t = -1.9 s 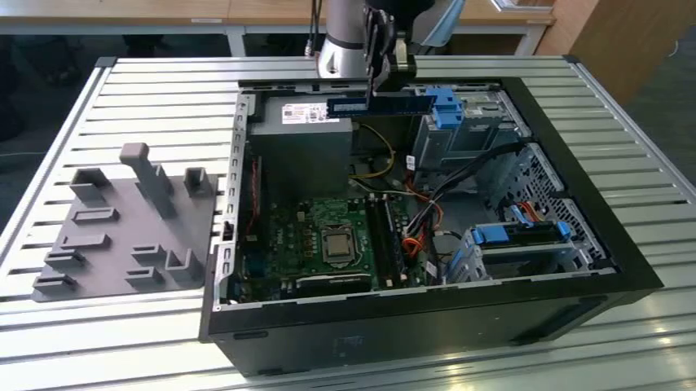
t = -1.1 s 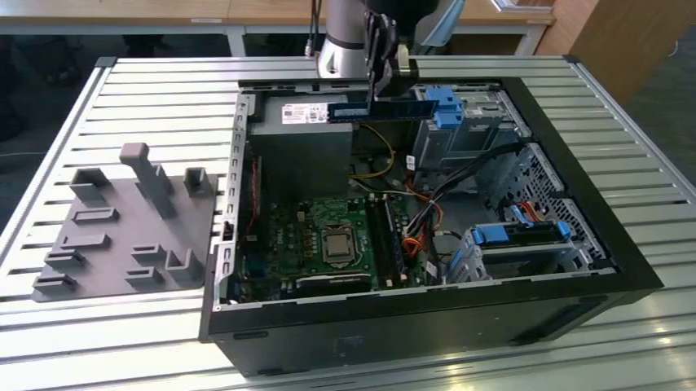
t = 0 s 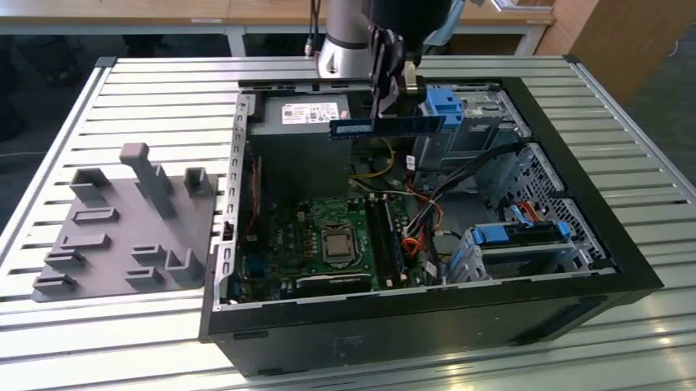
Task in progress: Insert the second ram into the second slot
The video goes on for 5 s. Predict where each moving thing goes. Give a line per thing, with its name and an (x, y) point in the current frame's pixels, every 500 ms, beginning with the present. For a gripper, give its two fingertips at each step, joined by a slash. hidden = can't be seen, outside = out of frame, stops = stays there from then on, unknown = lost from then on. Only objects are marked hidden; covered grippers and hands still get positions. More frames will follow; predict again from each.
blue RAM stick: (386, 127) (387, 129) (387, 131) (386, 133) (386, 133) (386, 135) (386, 136) (386, 138) stops

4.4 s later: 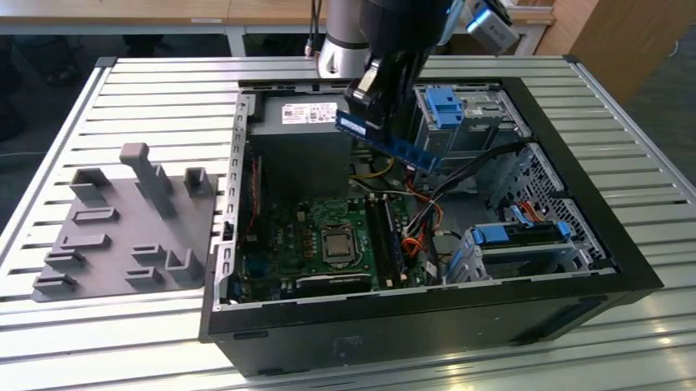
blue RAM stick: (386, 141) (385, 143) (385, 145) (384, 147) (384, 149) (383, 151) (382, 153) (381, 156) (380, 159) (379, 163) (378, 168)

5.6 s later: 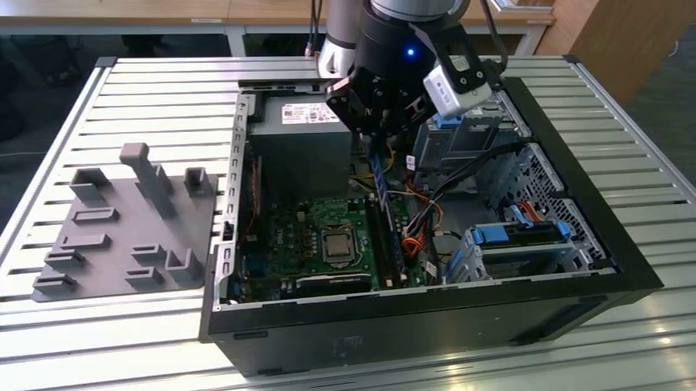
blue RAM stick: (377, 173) (379, 179) (380, 186) (381, 194) (383, 200) (386, 206) (386, 210) (386, 213) (387, 216) stops
gripper: (377, 154)/(374, 154) (378, 159)/(375, 159) (378, 163)/(375, 163) (378, 170)/(375, 170) (378, 177)/(375, 177) (382, 181)/(379, 181) (384, 186)/(381, 186) (384, 189)/(381, 189) (384, 189)/(381, 189) (387, 191)/(384, 191) (387, 195)/(384, 195)

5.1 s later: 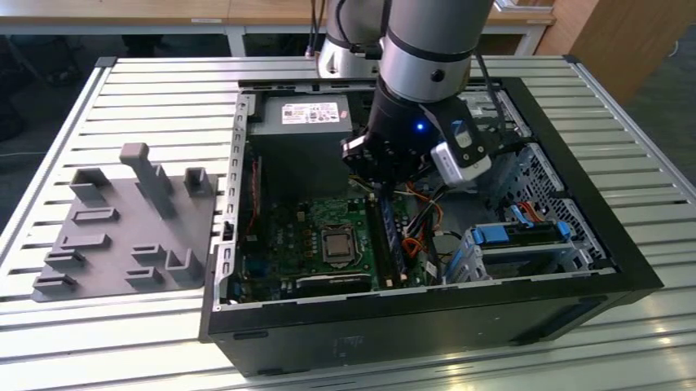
gripper: (386, 196)/(384, 196) (386, 200)/(383, 200) (385, 204)/(383, 204) (385, 208)/(382, 208) (385, 211)/(383, 211) (385, 211)/(383, 211) (385, 215)/(383, 215) stops

